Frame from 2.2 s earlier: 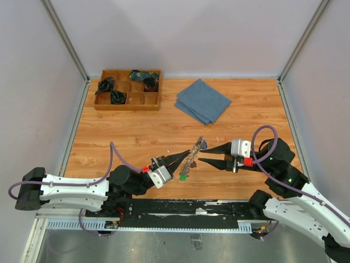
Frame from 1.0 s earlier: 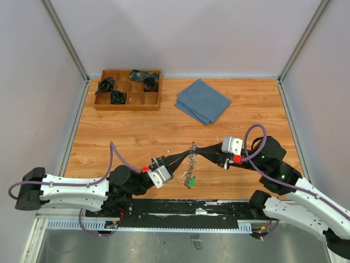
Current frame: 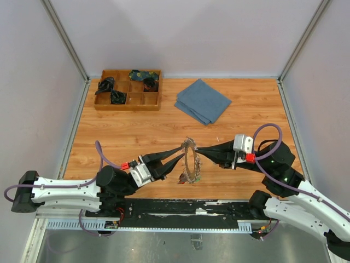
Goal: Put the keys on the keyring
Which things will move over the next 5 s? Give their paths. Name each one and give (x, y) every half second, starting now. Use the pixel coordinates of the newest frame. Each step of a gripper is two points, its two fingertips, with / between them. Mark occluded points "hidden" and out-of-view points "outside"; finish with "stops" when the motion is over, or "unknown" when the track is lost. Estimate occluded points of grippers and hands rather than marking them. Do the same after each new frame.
large metal keyring with keys: (190, 161) (191, 164) (191, 167) (191, 167) (191, 165) (190, 164) (192, 168) (192, 170) (192, 172) (190, 183) (188, 182)
robot's left gripper: (182, 149)/(185, 154) (188, 155)/(189, 158) (190, 156)/(192, 160) (191, 156)/(193, 160) (193, 159)/(193, 159) (191, 155)/(191, 155) (193, 160)/(193, 160) (195, 163)/(195, 163) (195, 164)/(195, 164) (176, 154)/(179, 161) (174, 161)/(176, 165)
robot's right gripper: (196, 149)/(196, 148) (195, 153)/(195, 153) (194, 154)/(194, 154) (193, 157)/(193, 156) (193, 159)/(194, 159) (200, 160)/(201, 153) (197, 160)/(197, 154) (196, 167)/(195, 163) (196, 166)/(196, 165) (193, 174)/(193, 173) (188, 174)/(188, 174)

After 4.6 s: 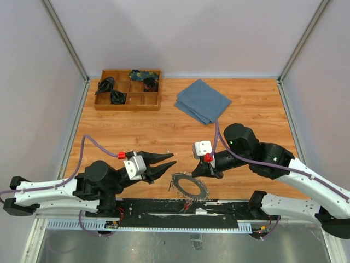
large metal keyring with keys: (189, 187) (187, 181) (186, 174) (189, 163) (196, 164) (205, 173) (209, 178) stops
robot's left gripper: (175, 155)/(177, 161) (173, 160)/(175, 164) (172, 160)/(174, 163) (178, 161)/(180, 163) (181, 158)/(183, 160) (177, 152)/(179, 154) (169, 143)/(173, 145) (172, 149)/(176, 151) stops
robot's right gripper: (192, 176)/(192, 175) (188, 169)/(188, 169) (187, 163)/(187, 163) (191, 152)/(191, 151) (198, 146)/(198, 145) (195, 140)/(196, 140) (202, 153)/(206, 149) (205, 168)/(211, 165) (214, 161)/(219, 160) (213, 161)/(218, 161) (213, 161)/(216, 162)

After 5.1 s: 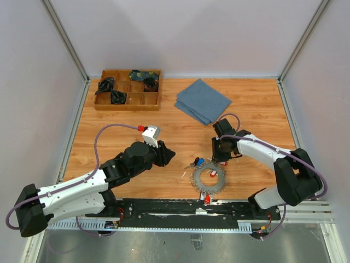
large metal keyring with keys: (209, 178) (208, 178) (208, 178) (208, 178) (207, 175) (203, 164) (195, 158) (191, 158) (192, 159) stops
robot's left gripper: (170, 150)/(175, 152) (170, 150)/(174, 152) (170, 151)/(175, 152) (170, 150)/(175, 152) (170, 150)/(175, 152) (168, 146)/(173, 148) (168, 139)/(172, 143) (176, 143)/(181, 153) (177, 152)/(180, 159) (175, 151)/(178, 157) (179, 154)/(181, 160)
robot's right gripper: (213, 161)/(216, 161) (211, 160)/(213, 160) (209, 157)/(212, 157) (209, 159)/(211, 159) (209, 160)/(210, 160) (203, 148)/(203, 148) (196, 147)/(196, 147) (194, 150)/(194, 150) (193, 152)/(193, 151) (192, 155)/(192, 155) (191, 157)/(191, 156)

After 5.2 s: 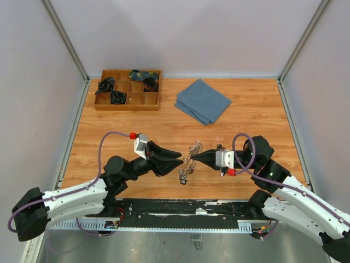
large metal keyring with keys: (190, 161) (190, 161) (190, 161) (186, 162) (180, 164) (185, 161) (186, 160) (184, 164) (181, 165) (183, 163) (185, 161)
robot's left gripper: (181, 154)/(183, 160) (184, 157)/(185, 161) (185, 160)/(185, 160) (182, 159)/(182, 159) (181, 151)/(181, 151) (184, 151)/(184, 151) (185, 154)/(185, 154) (183, 153)/(184, 155) (176, 148)/(178, 154) (180, 147)/(183, 155) (184, 153)/(184, 153)
robot's right gripper: (190, 157)/(190, 157) (190, 156)/(190, 156) (190, 156)/(190, 155) (193, 151)/(194, 147) (195, 155)/(196, 147) (189, 157)/(189, 150) (185, 156)/(185, 153) stops

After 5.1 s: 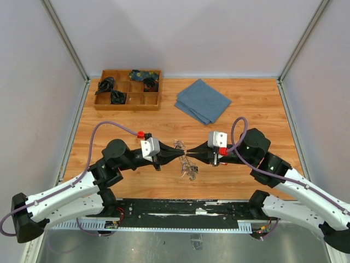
large metal keyring with keys: (185, 160) (183, 162) (183, 163) (182, 164) (181, 161) (182, 164) (181, 162) (179, 166) (180, 171) (182, 171) (183, 169)
robot's left gripper: (184, 152)/(184, 152) (183, 152)/(183, 152) (181, 156)/(181, 156) (182, 156)/(182, 156) (181, 150)/(182, 154) (174, 146)/(175, 149) (175, 145)/(176, 149) (180, 154)/(180, 160) (183, 156)/(183, 161) (184, 159)/(184, 159) (185, 159)/(185, 159)
robot's right gripper: (186, 154)/(186, 152) (188, 157)/(188, 150) (184, 160)/(185, 155) (182, 158)/(182, 156) (182, 155)/(182, 155) (185, 155)/(185, 154) (183, 153)/(183, 152) (183, 159)/(183, 158) (183, 160)/(183, 159) (183, 160)/(183, 159) (189, 161)/(189, 156)

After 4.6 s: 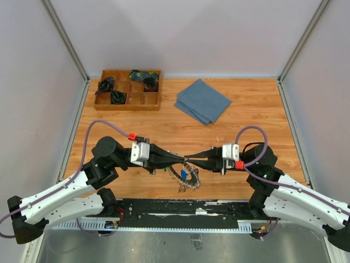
large metal keyring with keys: (183, 171) (183, 168) (185, 168) (186, 170) (186, 171) (189, 171) (194, 173) (194, 162) (199, 166) (190, 173) (188, 171)
robot's left gripper: (185, 159)/(185, 159) (185, 160)/(185, 160) (186, 159)/(186, 159) (186, 160)/(186, 160) (187, 160)/(187, 160) (187, 160)/(187, 161) (179, 154)/(181, 164) (173, 147)/(178, 155) (172, 149)/(177, 155) (169, 148)/(174, 154) (169, 149)/(173, 155)
robot's right gripper: (184, 160)/(184, 158) (189, 163)/(189, 158) (188, 162)/(188, 157) (190, 160)/(190, 155) (188, 161)/(188, 157) (188, 161)/(188, 161) (194, 164)/(194, 164) (196, 153)/(196, 153) (204, 160)/(204, 160) (202, 173)/(202, 172) (194, 168)/(194, 168)

